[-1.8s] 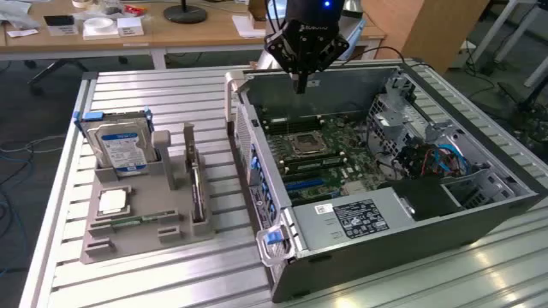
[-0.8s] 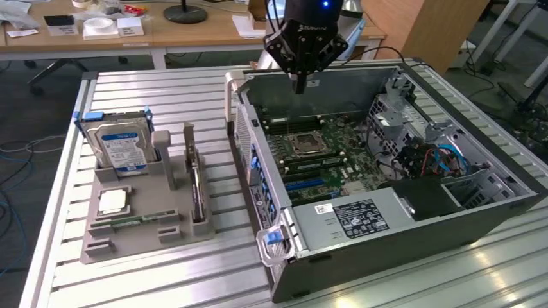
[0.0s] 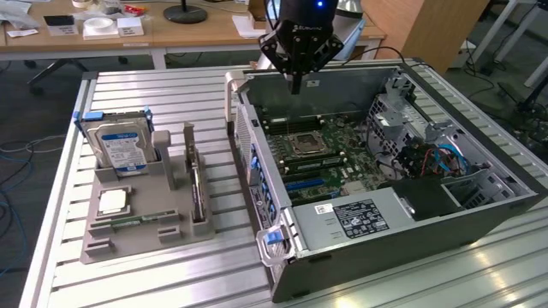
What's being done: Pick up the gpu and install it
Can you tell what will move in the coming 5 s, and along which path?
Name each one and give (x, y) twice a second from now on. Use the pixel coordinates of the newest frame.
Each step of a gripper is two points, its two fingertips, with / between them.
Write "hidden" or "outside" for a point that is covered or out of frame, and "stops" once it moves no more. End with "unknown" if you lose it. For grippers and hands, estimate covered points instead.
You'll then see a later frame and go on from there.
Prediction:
gripper: (293, 93)/(297, 93) (289, 94)/(293, 94) (284, 95)/(288, 95) (279, 95)/(283, 95) (273, 96)/(277, 96) (269, 97)/(273, 97) (263, 97)/(267, 97) (256, 98)/(261, 98) (250, 99)/(254, 99) (244, 99)/(248, 99) (237, 101)/(241, 101)

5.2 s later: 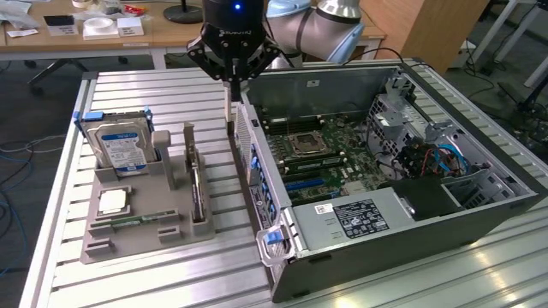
gripper: (234, 101)/(238, 101) (226, 102)/(231, 102) (218, 102)/(224, 102) (211, 104)/(217, 103) (206, 104)/(211, 104) (201, 104)/(206, 104) (198, 104)/(203, 104) stops

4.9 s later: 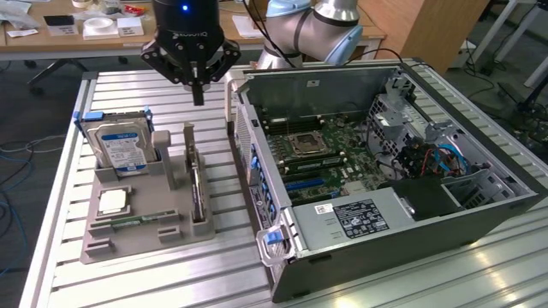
gripper: (196, 105)/(201, 104) (194, 105)/(200, 105) (191, 106)/(196, 106) (186, 106)/(191, 106) (186, 106)/(191, 106) (186, 107)/(191, 106) stops

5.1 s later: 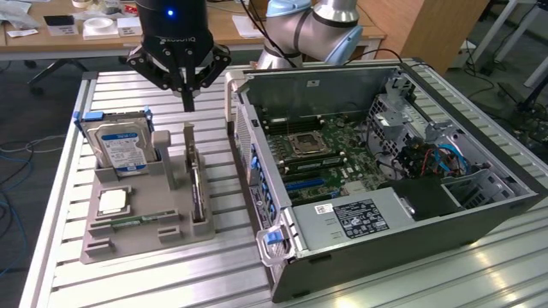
gripper: (187, 111)/(192, 110) (187, 112)/(192, 111) (186, 113)/(192, 112) (186, 114)/(192, 114) (185, 116)/(191, 116) (184, 118)/(190, 118) (182, 122)/(188, 122) (181, 126)/(188, 126) (180, 131)/(186, 130) stops

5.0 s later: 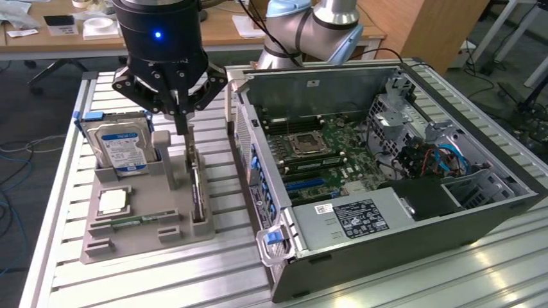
gripper: (180, 134)/(186, 133) (180, 134)/(186, 133) (179, 134)/(187, 133) (172, 135)/(194, 133) (166, 135)/(200, 132) (164, 135)/(201, 132) (164, 135)/(201, 132) stops

